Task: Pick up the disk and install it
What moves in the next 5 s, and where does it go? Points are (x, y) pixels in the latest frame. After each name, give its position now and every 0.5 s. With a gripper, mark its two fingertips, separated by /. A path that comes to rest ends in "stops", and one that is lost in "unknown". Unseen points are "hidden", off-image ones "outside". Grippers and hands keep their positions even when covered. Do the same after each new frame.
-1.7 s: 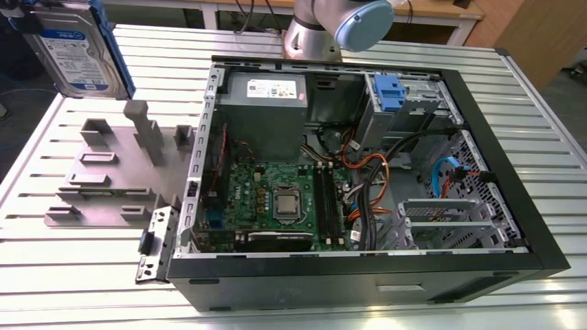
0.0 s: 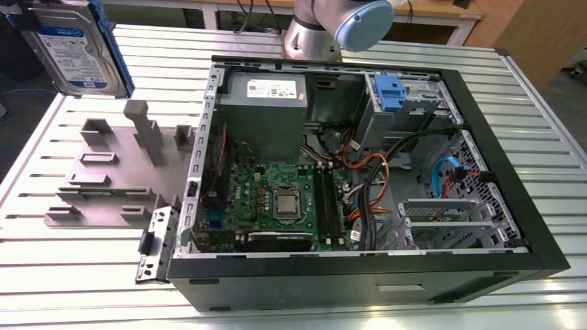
gripper: (46, 20)/(36, 31) (46, 19)/(36, 30) (45, 19)/(35, 29) (45, 18)/(35, 28) (44, 17)/(34, 27) (44, 16)/(33, 26) (43, 15)/(33, 25) (42, 14)/(32, 24) stops

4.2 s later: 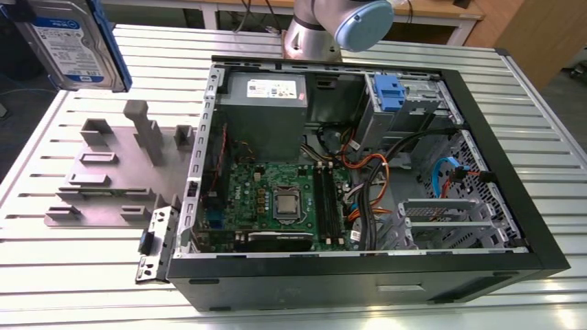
gripper: (41, 12)/(31, 22) (41, 11)/(30, 21) (38, 6)/(27, 16) (36, 3)/(25, 13) stops

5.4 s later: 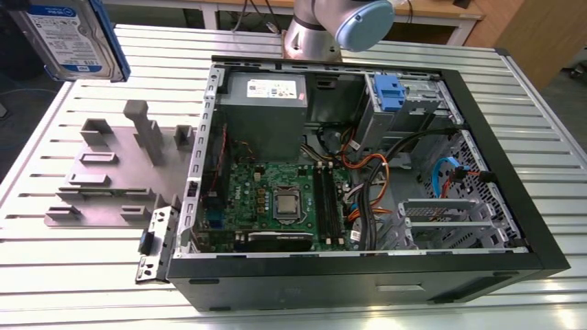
hard disk in blue caddy: (72, 29) (70, 25) (68, 21) (66, 16) (65, 14) (64, 13) (63, 12) (61, 11) (59, 10) (56, 7) (51, 3)
gripper: outside/(25, 10) outside/(23, 7) outside/(19, 0) outside outside outside outside outside outside outside outside

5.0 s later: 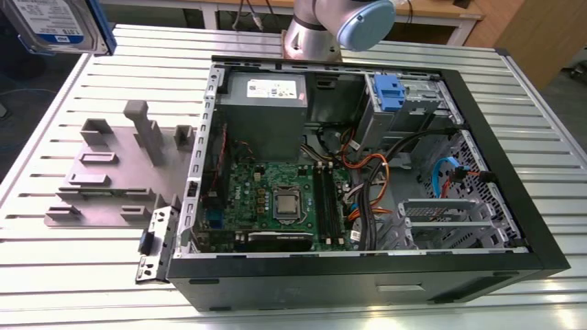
hard disk in blue caddy: (51, 3) (50, 3) (49, 5) (50, 6) (53, 6) (58, 6) (65, 6) (71, 6) (77, 6) (82, 7) (87, 7)

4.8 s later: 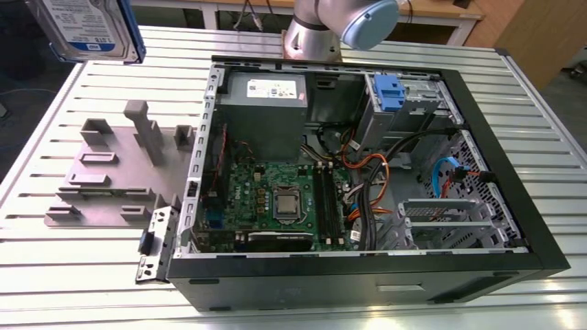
hard disk in blue caddy: (85, 7) (90, 7) (95, 7) (100, 7) (105, 7) (109, 8) (114, 8) (118, 8) (123, 8) (128, 9) (133, 9)

